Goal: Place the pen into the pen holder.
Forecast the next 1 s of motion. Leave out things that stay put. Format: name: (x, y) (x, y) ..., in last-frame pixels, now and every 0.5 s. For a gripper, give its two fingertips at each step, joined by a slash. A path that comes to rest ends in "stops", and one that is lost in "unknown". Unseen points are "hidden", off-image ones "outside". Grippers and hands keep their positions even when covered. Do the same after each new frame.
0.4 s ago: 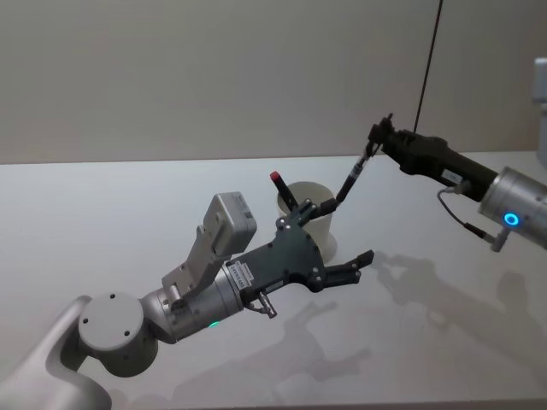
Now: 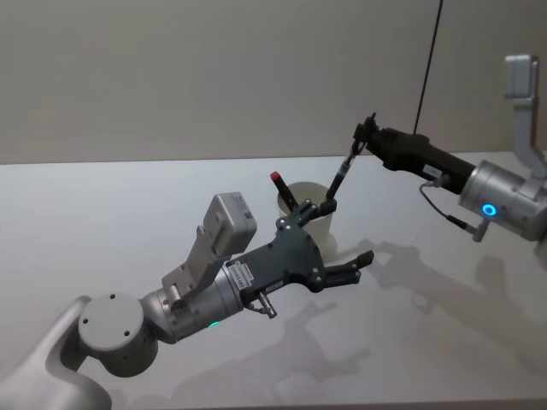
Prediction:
black pen: (350, 159) (335, 161) (326, 206)
robot's right gripper: (357, 131)/(361, 129) (339, 135)/(344, 133) (323, 147)/(332, 143)

